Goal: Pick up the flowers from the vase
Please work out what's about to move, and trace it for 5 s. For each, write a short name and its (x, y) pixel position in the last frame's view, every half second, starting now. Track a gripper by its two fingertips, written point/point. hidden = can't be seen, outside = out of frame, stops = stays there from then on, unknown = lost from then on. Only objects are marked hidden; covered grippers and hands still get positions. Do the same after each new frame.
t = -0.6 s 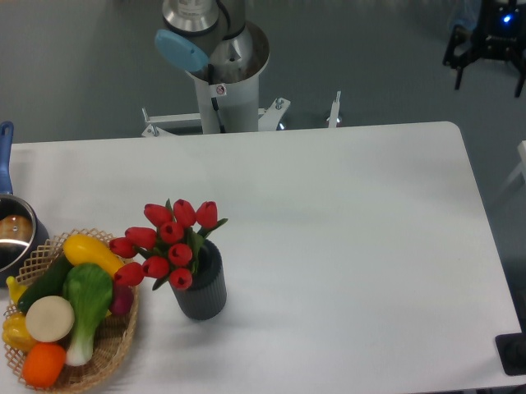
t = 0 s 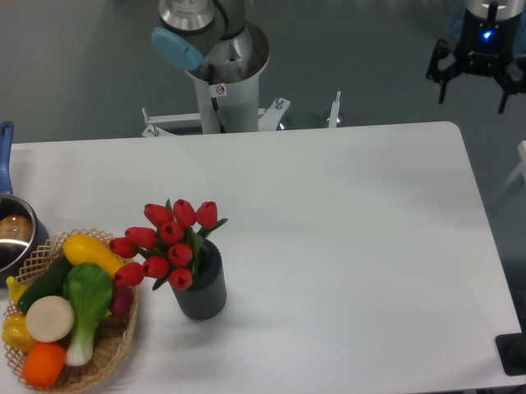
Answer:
gripper: (498, 109)/(442, 101) (486, 126)/(433, 118) (465, 148)/(412, 141) (418, 189)/(367, 176) (344, 223)/(297, 199) (285, 245)/(247, 213) (239, 252)/(207, 216) (218, 260)/(188, 221) (213, 267)/(183, 227) (200, 273)/(173, 232) (188, 277)/(162, 234)

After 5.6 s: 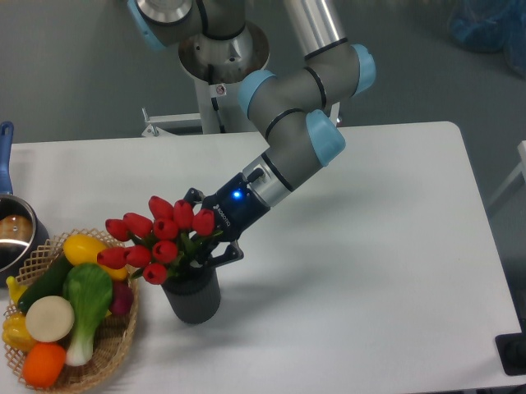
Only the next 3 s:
red tulip bouquet: (162, 244) (164, 248) (166, 238) (165, 218) (158, 194) (159, 158) (215, 135)
gripper: (179, 270)/(166, 248) (179, 266)/(171, 254) (179, 261)/(169, 246) (176, 243)/(167, 229) (166, 227)/(155, 213) (160, 194)/(147, 178) (212, 173)/(197, 158)

